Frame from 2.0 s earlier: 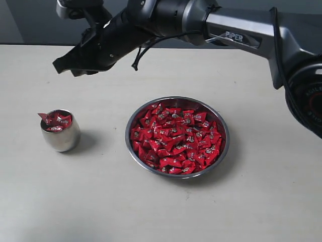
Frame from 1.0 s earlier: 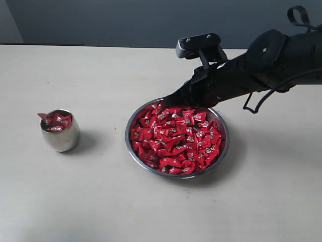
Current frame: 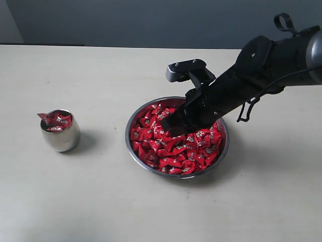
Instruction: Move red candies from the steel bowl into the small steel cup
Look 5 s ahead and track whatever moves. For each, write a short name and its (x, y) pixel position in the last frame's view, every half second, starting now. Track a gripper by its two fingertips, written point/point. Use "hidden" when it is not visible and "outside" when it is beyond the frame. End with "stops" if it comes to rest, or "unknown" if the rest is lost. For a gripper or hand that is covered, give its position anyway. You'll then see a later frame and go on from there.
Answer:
red wrapped candy: (170, 144) (170, 144) (170, 144) (170, 144) (168, 146) (167, 148) (167, 141) (159, 125) (145, 103) (117, 91) (80, 98)
robot's right gripper: (169, 132)/(176, 129) (162, 137)/(168, 132) (160, 147)/(168, 138) (156, 140)/(163, 132) (159, 148)/(166, 139) (160, 150)/(164, 144) (160, 145)/(164, 140) (168, 124)/(173, 119) (160, 104)/(165, 100) (114, 88)/(120, 85) (66, 96)/(72, 92)

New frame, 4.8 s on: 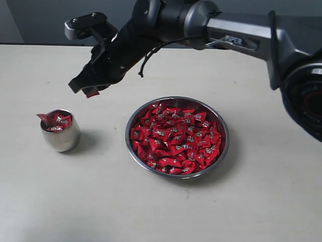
red wrapped candy: (89, 92) (65, 108) (60, 115) (57, 120) (59, 118) stops
robot's right gripper: (83, 91)/(89, 87) (58, 106)/(64, 102) (43, 114)/(50, 109) (46, 121)/(52, 116) (41, 123)/(58, 110) (44, 103)/(60, 89) (57, 73)/(65, 67) (63, 56)/(63, 56) (111, 52)/(111, 52) (155, 44)/(155, 44) (180, 37)/(180, 37)

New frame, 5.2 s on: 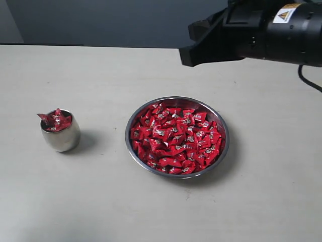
robot's right gripper: (192, 30)/(192, 30) (220, 19)/(220, 19) (236, 45)/(236, 45) outside outside outside outside outside outside outside outside

